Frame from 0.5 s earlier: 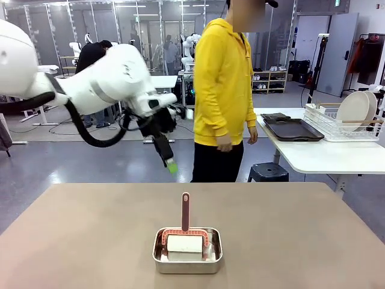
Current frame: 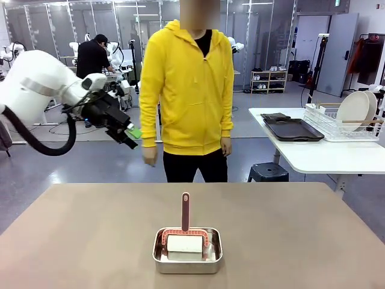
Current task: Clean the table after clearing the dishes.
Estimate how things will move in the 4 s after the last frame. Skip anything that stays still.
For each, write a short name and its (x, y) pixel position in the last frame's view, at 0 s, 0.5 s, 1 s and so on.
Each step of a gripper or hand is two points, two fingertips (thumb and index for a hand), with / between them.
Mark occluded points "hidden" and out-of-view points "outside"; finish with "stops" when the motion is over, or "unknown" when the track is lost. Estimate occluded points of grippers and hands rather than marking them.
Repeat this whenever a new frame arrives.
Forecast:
human hand on the left: (156, 163)/(153, 167) (157, 166)/(155, 170) (158, 169)/(156, 173) (159, 172)/(157, 176) (153, 172)/(151, 176) (151, 172)/(149, 177) stops
human hand on the right: (223, 152)/(225, 156) (223, 159)/(225, 163) (222, 165)/(224, 170) (222, 172)/(224, 176) (213, 172)/(216, 177) stops
robot's left gripper: (140, 137)/(136, 147) (150, 142)/(146, 149) (148, 141)/(144, 149) (81, 130)/(86, 148) (26, 126)/(37, 151) (12, 138)/(21, 162) stops

